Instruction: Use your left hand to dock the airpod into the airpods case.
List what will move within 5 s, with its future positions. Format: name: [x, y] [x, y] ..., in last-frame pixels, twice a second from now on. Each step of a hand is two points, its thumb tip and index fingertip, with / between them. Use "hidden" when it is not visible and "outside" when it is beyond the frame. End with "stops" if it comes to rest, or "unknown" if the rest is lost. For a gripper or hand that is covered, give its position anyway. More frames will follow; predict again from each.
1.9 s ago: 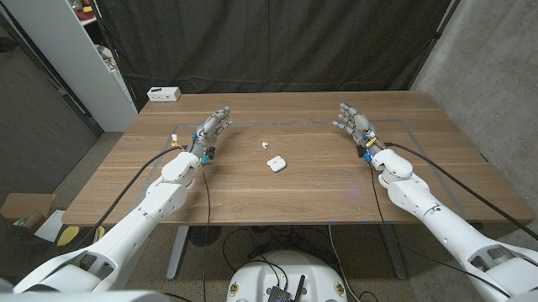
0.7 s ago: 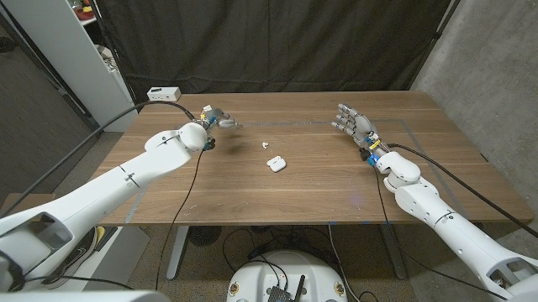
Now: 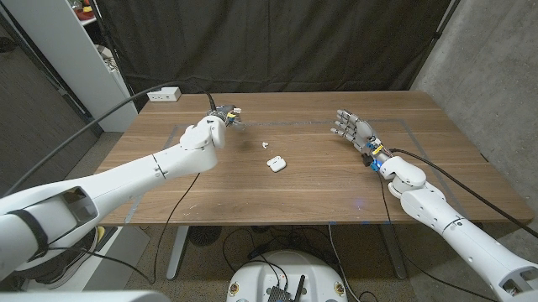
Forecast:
white airpod earbud: [265, 145] [265, 145] [265, 145] [265, 145] [265, 145] [265, 145] [266, 147] [266, 149] [268, 151] [269, 154] [271, 157]
left robot hand: [244, 128]/[239, 121] [250, 133]/[247, 125] [257, 135]/[255, 128] [262, 139]/[262, 133] [264, 143]/[266, 138] [265, 146]/[267, 141] [265, 149]/[267, 144] [265, 151]/[267, 146] [266, 153]/[268, 148] [268, 156]/[270, 151] [269, 159]/[272, 154]
right robot hand: [353, 116]/[338, 111] [353, 117]/[338, 112] [355, 118]/[340, 114] [357, 118]/[342, 115] [358, 118]/[344, 115] [360, 119]/[347, 116] [363, 121]/[349, 118] [360, 122]/[346, 118] [356, 121]/[341, 117] [357, 121]/[342, 118] [361, 122]/[345, 119]

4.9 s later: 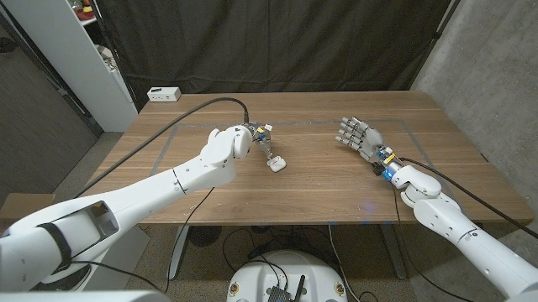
left robot hand: [269, 159]/[272, 154] [271, 159]/[273, 154] [272, 160]/[274, 155] [272, 160]/[274, 155] [271, 161]/[273, 156] [271, 162]/[274, 157] [272, 163]/[275, 158] [273, 163]/[276, 158] [274, 164]/[277, 158] [277, 165]/[277, 158] [278, 165]/[278, 158]
right robot hand: [360, 122]/[344, 119] [364, 124]/[348, 121] [367, 125]/[351, 123] [367, 126]/[352, 124] [368, 127]/[353, 125] [368, 128]/[353, 125] stops

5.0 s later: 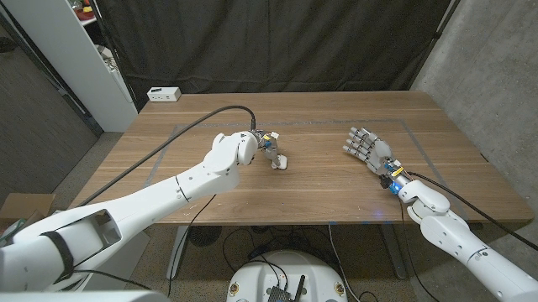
left robot hand: [278, 165]/[278, 158] [279, 163]/[279, 152] [268, 163]/[278, 143] [258, 159]/[276, 154] [260, 159]/[279, 155] [263, 159]/[282, 157] [266, 161]/[283, 159] [268, 162]/[284, 160] [270, 164]/[285, 161] stops

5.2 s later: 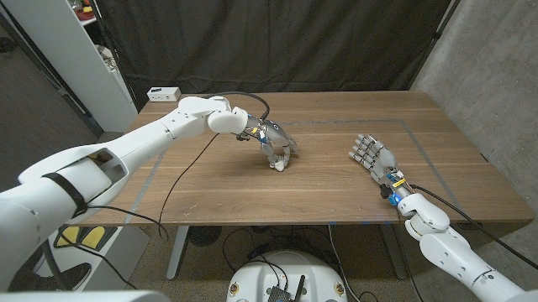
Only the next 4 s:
left robot hand: [273, 164]/[286, 163] [273, 161]/[286, 161] [273, 159]/[287, 159] [270, 158]/[285, 155] [268, 160]/[283, 158] [265, 162]/[282, 162] [263, 165]/[283, 164] [259, 157]/[283, 149] [255, 144]/[278, 127]
right robot hand: [376, 139]/[360, 136] [375, 139]/[359, 135] [375, 138]/[359, 135] [371, 137]/[355, 133] [371, 137]/[355, 134] [371, 138]/[355, 134] [371, 139]/[355, 136] [369, 136]/[353, 132] [363, 125]/[347, 121]

